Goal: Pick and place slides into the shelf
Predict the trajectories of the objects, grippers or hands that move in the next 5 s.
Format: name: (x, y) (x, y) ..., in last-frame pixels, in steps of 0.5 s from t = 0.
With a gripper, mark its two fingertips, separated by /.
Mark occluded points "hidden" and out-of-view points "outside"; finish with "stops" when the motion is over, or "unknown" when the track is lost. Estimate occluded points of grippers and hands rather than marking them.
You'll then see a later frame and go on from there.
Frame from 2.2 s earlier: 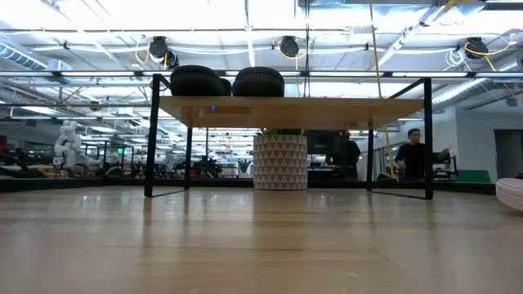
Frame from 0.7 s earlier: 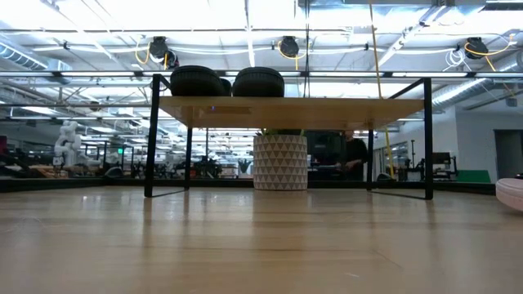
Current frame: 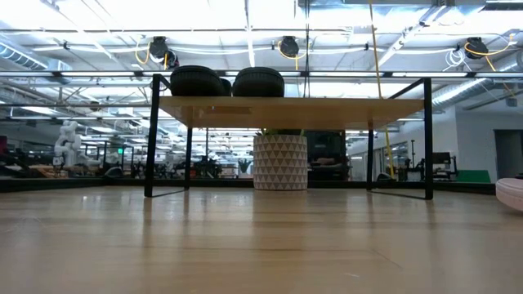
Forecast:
pink slide sandal: (512, 194) (512, 194) (512, 194) (512, 194) (506, 195) (510, 198) hidden hidden (305, 21) (315, 42) (314, 65)
robot's right gripper: outside outside outside outside outside outside outside outside (315, 15)/(315, 15) (313, 46)/(313, 46) (313, 66)/(313, 66)

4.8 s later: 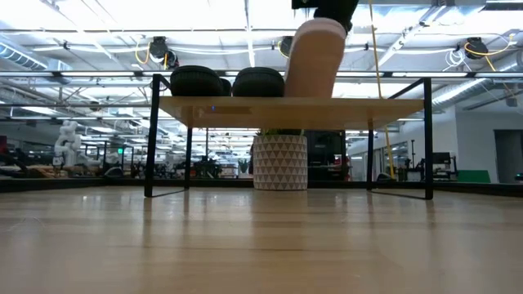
pink slide sandal: (315, 64) (314, 66) (314, 71) (311, 73) (301, 79) (300, 80) (305, 73) (306, 73) (306, 75) (306, 76) (304, 80)
wooden shelf with black frame: (288, 125) (288, 125) (288, 125) (285, 125) (277, 126) stops
black slide sandal: (199, 82) (199, 82) (199, 82) (196, 82) (190, 83) stops
black slide sandal: (258, 83) (258, 83) (258, 83) (255, 83) (249, 84) stops
robot's right gripper: (314, 65)/(314, 65) (313, 69)/(313, 69) (312, 77)/(312, 77) (307, 76)/(307, 76) (305, 87)/(305, 87) (307, 86)/(307, 86) (308, 78)/(308, 78) (303, 76)/(303, 76) (300, 76)/(300, 76) (303, 80)/(303, 80) (303, 82)/(303, 82)

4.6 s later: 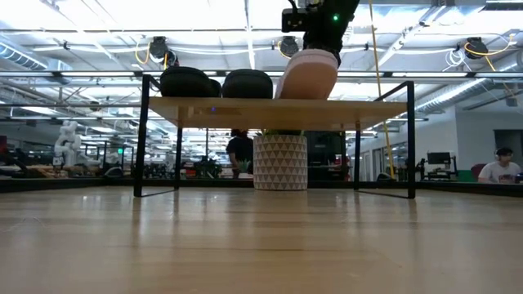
pink slide sandal: (306, 77) (304, 80) (301, 84) stops
robot's right gripper: (304, 82)/(304, 82) (302, 81)/(302, 81) (298, 87)/(298, 87) (298, 88)/(298, 87) (296, 91)/(297, 88) (299, 91)/(300, 86) (305, 81)/(306, 76) (333, 26)/(330, 32) outside outside outside

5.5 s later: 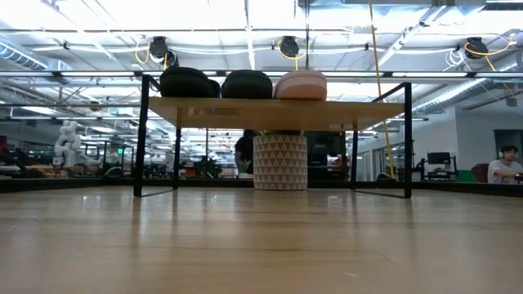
pink slide sandal: hidden (516, 189) (512, 194) (510, 108) (391, 18) (358, 42) (355, 58) (351, 63) (353, 64) (359, 70) (358, 72)
robot's right gripper: outside outside outside outside outside (354, 36)/(354, 36) (347, 50)/(347, 50) (348, 66)/(348, 66) stops

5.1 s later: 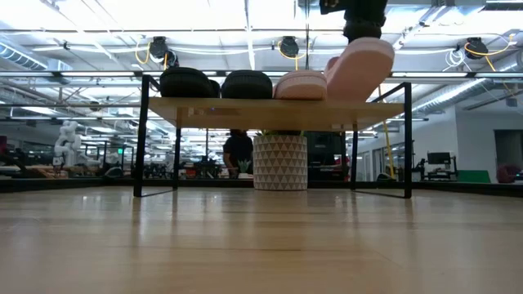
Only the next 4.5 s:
pink slide sandal: (358, 72) (366, 88) stops
robot's right gripper: (349, 65)/(349, 65) (352, 82)/(352, 82) (350, 84)/(350, 84) (349, 83)/(349, 83) (346, 85)/(346, 85) (348, 91)/(349, 88) (352, 92)/(351, 89) (358, 74)/(358, 76) (385, 34)/(385, 46) outside

